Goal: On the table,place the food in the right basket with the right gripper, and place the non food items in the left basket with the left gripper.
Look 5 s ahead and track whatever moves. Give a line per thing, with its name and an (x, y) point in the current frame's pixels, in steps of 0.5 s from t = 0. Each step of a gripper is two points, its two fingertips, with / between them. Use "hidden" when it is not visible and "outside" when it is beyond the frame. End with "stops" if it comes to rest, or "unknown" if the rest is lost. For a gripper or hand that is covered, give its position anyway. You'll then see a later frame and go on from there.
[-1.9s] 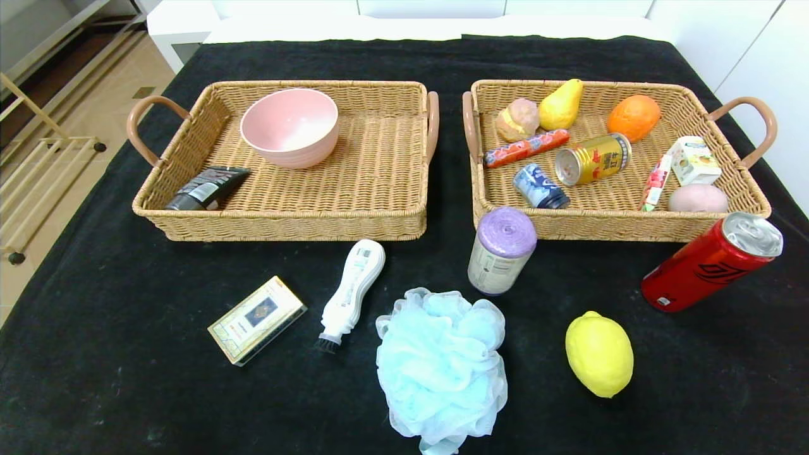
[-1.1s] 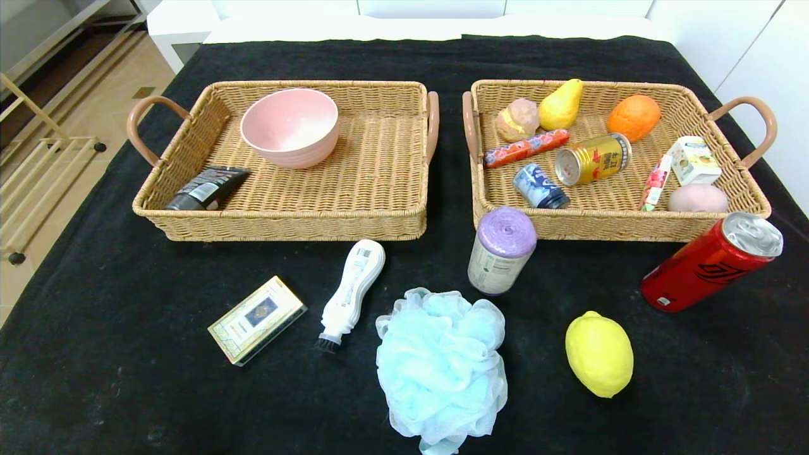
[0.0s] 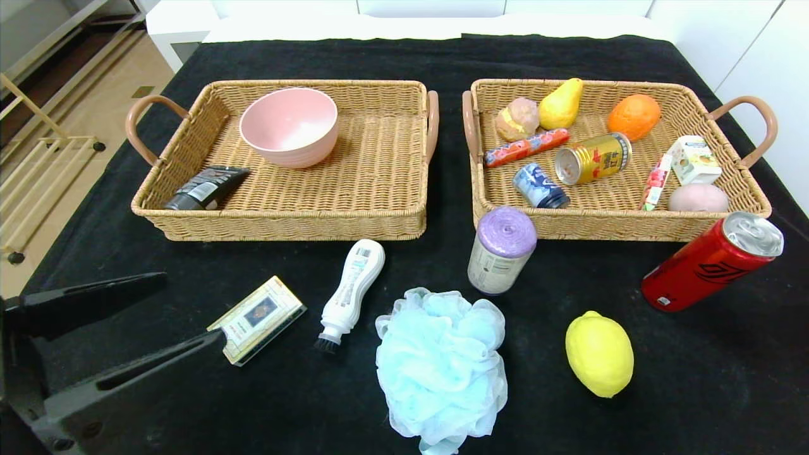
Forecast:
red drink can: (712, 263) (712, 263) (712, 263) (712, 263) (712, 263) (712, 263) (712, 263) (712, 263) (713, 263) (718, 256) (732, 227)
robot's left gripper: (160, 282)/(214, 338) (205, 275)/(261, 335) (214, 264)/(271, 324) (215, 264)/(272, 323) (212, 262)/(270, 323) (212, 262)/(271, 323) (213, 262)/(272, 324) (213, 262)/(272, 324) stops
robot's right gripper: outside outside outside (733, 332)/(806, 315) (700, 322)/(773, 310) (681, 307)/(754, 297) (676, 271)/(751, 268) (665, 260)/(738, 260) (672, 261)/(731, 262) (679, 263)/(721, 264) (675, 266)/(718, 266)

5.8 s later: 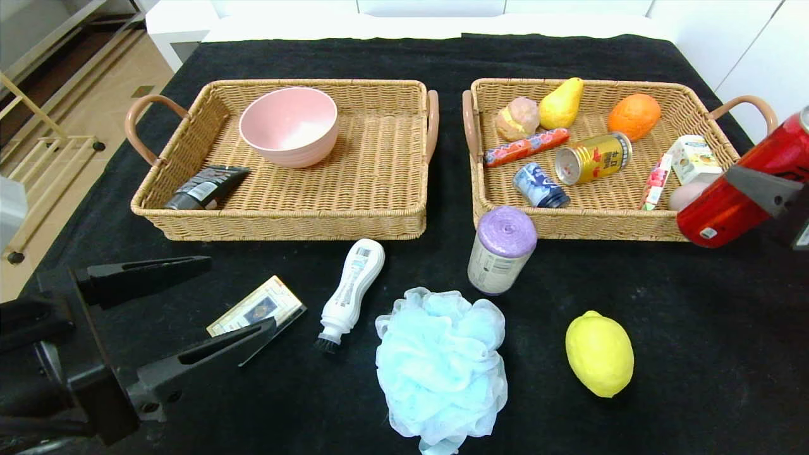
red drink can: (755, 181) (729, 164) (704, 147) (680, 131) (661, 136) (626, 161) (617, 185) stops
gold drink can: (593, 159) (593, 159) (593, 159) (593, 159) (587, 156) (573, 146) stops
red and white candy stick: (657, 181) (657, 181) (657, 181) (657, 181) (661, 181) (672, 183) stops
robot's right gripper: (731, 172)/(778, 172) (719, 89)/(764, 93) (673, 113)/(712, 117) (657, 119)/(700, 123) (654, 123)/(712, 127) (670, 181)/(741, 179) (674, 235)/(748, 242) (607, 272)/(683, 273) (572, 314)/(645, 309) (567, 340)/(639, 332) (557, 344)/(629, 336)

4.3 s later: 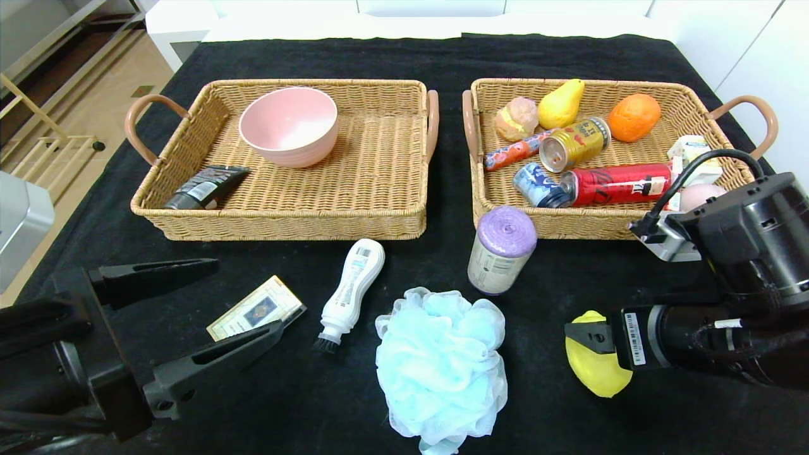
yellow lemon: (599, 354) (599, 354) (599, 354) (603, 354) (603, 354) (606, 323) (610, 271) (613, 206) (604, 164) (584, 150) (564, 136)
robot's right gripper: (569, 337)/(642, 330) (560, 343)/(632, 336) (555, 346)/(627, 338) (567, 347)/(612, 341) (567, 348)/(611, 342) (567, 318)/(613, 315) (571, 262)/(618, 263) (581, 187)/(628, 189) (562, 147)/(607, 150) (544, 121)/(585, 125) (536, 128)/(575, 131)

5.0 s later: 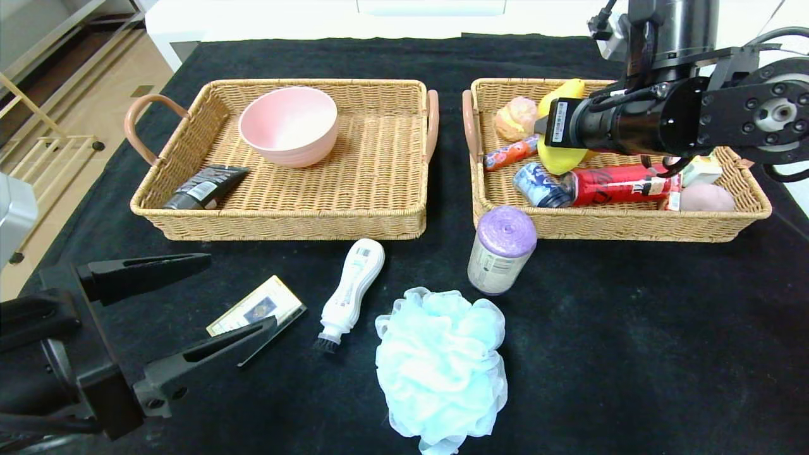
yellow lemon: (564, 136) (551, 139) (535, 145) (535, 145) (535, 145) (535, 145) hidden hidden hidden hidden hidden
purple roll with white label: (502, 250) (502, 250) (502, 250) (502, 250) (502, 250) (502, 250) (502, 250) (501, 250) (499, 250) (494, 247) (497, 182)
robot's right gripper: (536, 128)/(575, 131) (529, 130)/(580, 134) (535, 123)/(597, 128) (535, 135)/(609, 138) (475, 176)/(556, 170) (462, 220)/(540, 214) (453, 238)/(529, 233) (463, 248)/(511, 245) (464, 250)/(507, 247) (464, 249)/(508, 243) (459, 176)/(508, 171)

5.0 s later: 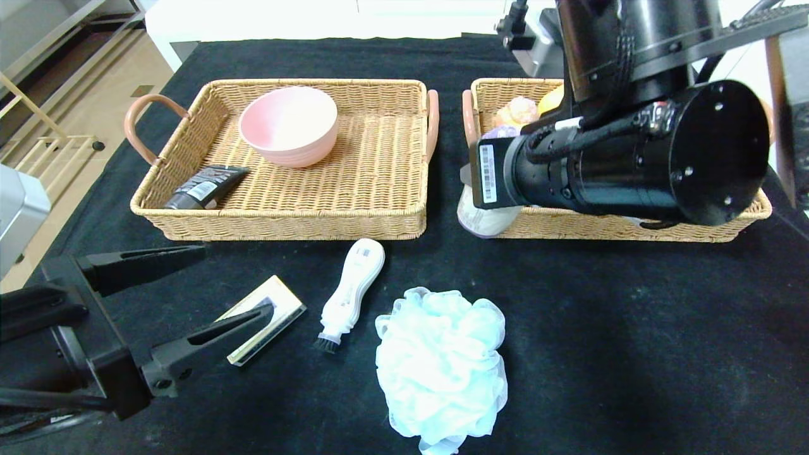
purple roll with white label: (497, 182) (430, 114) (393, 107) (388, 120) (391, 134) (381, 137) (372, 140) (363, 143) stops
robot's left gripper: (209, 253)/(271, 311) (203, 246)/(265, 300) (192, 238)/(257, 289) (191, 237)/(256, 289) (192, 239)/(257, 291) (194, 240)/(258, 293) (196, 242)/(260, 294) (201, 244)/(264, 296) (189, 247)/(259, 300) (170, 261)/(249, 314) (141, 248)/(227, 295)
robot's right gripper: (459, 176)/(508, 171) (389, 102)/(441, 103) (349, 91)/(399, 92) (350, 123)/(393, 119) (355, 129)/(396, 124) (344, 129)/(404, 121) (342, 133)/(414, 122) (413, 149)/(485, 131) (577, 256)/(609, 216) (696, 395)/(688, 301) (725, 412)/(719, 309)

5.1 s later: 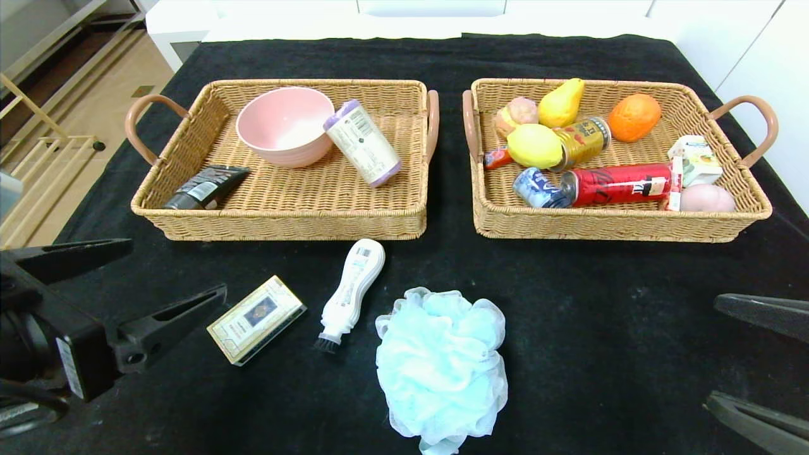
cream and gold card box: (257, 321) (257, 321) (257, 321) (257, 321) (257, 321) (258, 322) (258, 323) (258, 325) (253, 308) (251, 234) (248, 160)
robot's left gripper: (137, 246)/(224, 291) (143, 267)/(225, 311) (206, 261)/(275, 301) (231, 279)/(292, 317) (234, 295)/(293, 331) (239, 301)/(291, 333) (245, 311)/(280, 333) (245, 316)/(279, 337) (238, 304)/(274, 325) (223, 220)/(265, 238) (228, 147)/(270, 157)
robot's right gripper: (725, 410)/(721, 310) (720, 400)/(723, 309) (724, 382)/(730, 299) (710, 374)/(720, 298) (698, 368)/(712, 297) (699, 355)/(717, 289) (694, 357)/(712, 292) (688, 359)/(707, 294) (687, 359)/(705, 295) (685, 362)/(703, 298) (681, 363)/(700, 300)

